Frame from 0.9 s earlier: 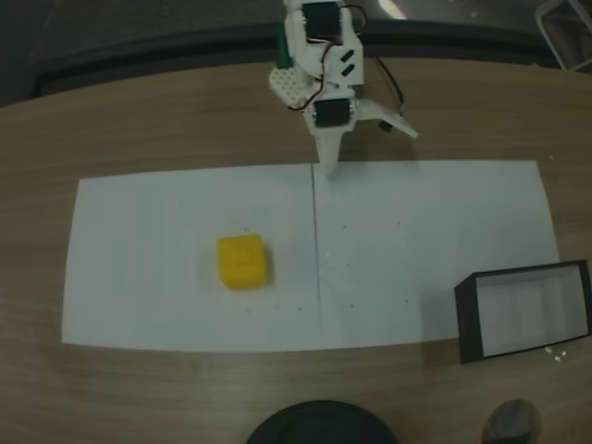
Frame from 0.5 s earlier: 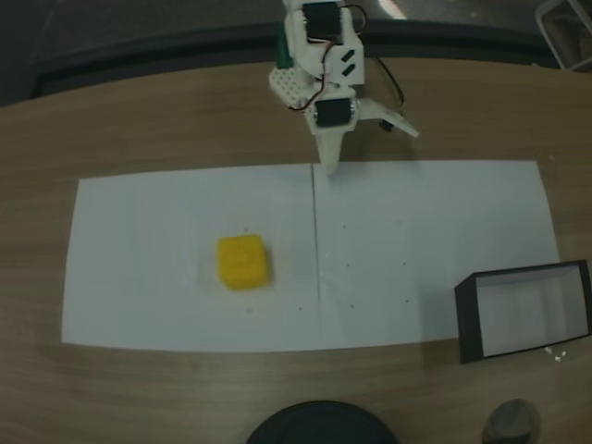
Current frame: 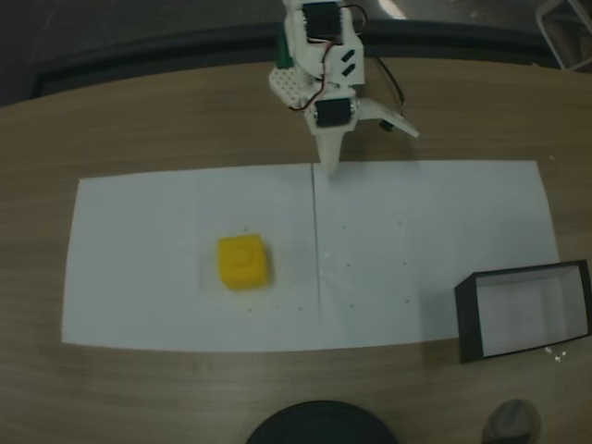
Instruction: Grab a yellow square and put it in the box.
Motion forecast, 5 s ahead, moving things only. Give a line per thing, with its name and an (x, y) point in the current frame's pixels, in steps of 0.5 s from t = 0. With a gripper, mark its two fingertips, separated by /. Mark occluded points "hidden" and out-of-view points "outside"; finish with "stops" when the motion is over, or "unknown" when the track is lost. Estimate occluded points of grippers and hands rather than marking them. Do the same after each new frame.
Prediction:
yellow cube: (242, 262) (242, 262) (242, 262) (242, 262) (242, 262) (257, 263) (429, 201) (555, 193) (546, 265) (538, 292) (544, 308)
white robot gripper: (329, 174)/(328, 170) (338, 152)/(327, 155) (266, 162)/(277, 162) (238, 263)/(253, 230) (221, 289)/(244, 246) (245, 285)/(258, 248) (441, 214)/(417, 189) (582, 200)/(534, 182) (571, 270)/(528, 252) (553, 289)/(515, 269) (524, 213)/(500, 201)

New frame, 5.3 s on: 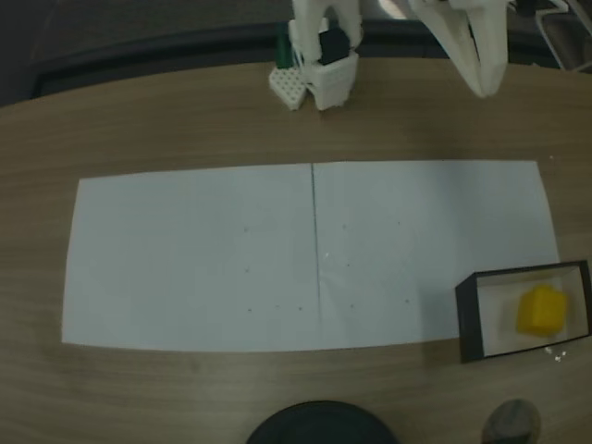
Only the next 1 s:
white robot gripper: (492, 93)/(483, 96) outside (333, 118)/(332, 116)

